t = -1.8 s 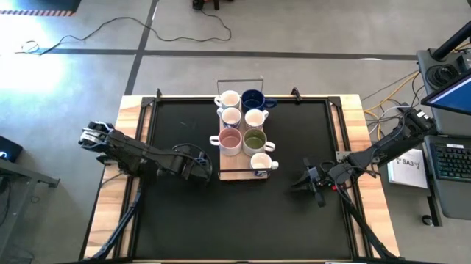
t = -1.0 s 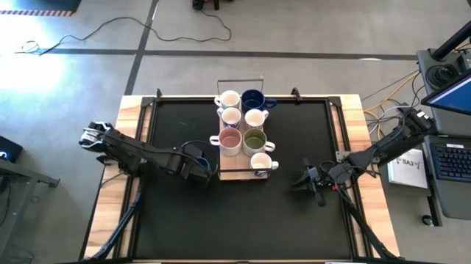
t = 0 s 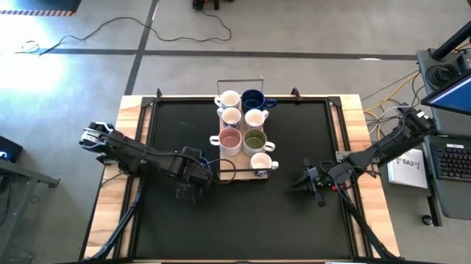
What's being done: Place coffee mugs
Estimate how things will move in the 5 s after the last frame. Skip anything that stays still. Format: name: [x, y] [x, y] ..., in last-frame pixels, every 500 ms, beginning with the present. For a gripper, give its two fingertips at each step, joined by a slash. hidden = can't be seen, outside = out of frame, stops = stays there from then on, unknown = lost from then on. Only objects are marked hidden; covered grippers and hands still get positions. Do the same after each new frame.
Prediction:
blue mug with teal interior: [197, 162] [197, 162] hidden hidden hidden [210, 151] [216, 152] [220, 155] [224, 158] [227, 161] [229, 164]
left gripper: [200, 168]/[186, 165] [199, 166]/[187, 162] [195, 165]/[189, 163] [197, 160]/[193, 159] [201, 155]/[198, 156] [205, 152]/[202, 154] [210, 154]/[207, 156] [214, 157]/[211, 159] [218, 160]/[215, 162] [222, 164]/[219, 166] [224, 166]/[221, 168]

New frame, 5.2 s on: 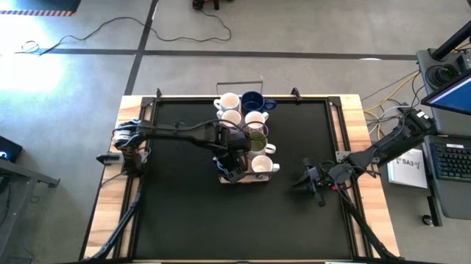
left gripper: [224, 166]/[222, 169] [226, 167]/[223, 169] [231, 167]/[223, 173] [232, 166]/[222, 172] [224, 158]/[213, 167] [214, 156]/[208, 164] [203, 155]/[203, 161] [203, 154]/[203, 160] [201, 154]/[201, 160] [196, 152]/[196, 157] [190, 148]/[190, 153]

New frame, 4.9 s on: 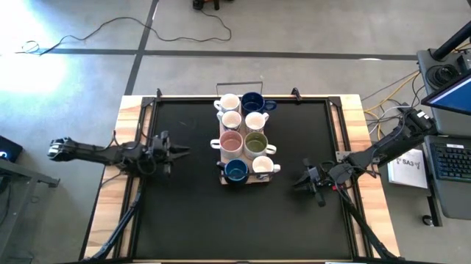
right gripper: [292, 186]/[294, 190] [291, 186]/[293, 191] [291, 186]/[293, 191] [291, 186]/[293, 191] [293, 184]/[294, 189] [299, 176]/[301, 181] [308, 159]/[308, 164] [309, 138]/[308, 143] [309, 129]/[307, 133] stops

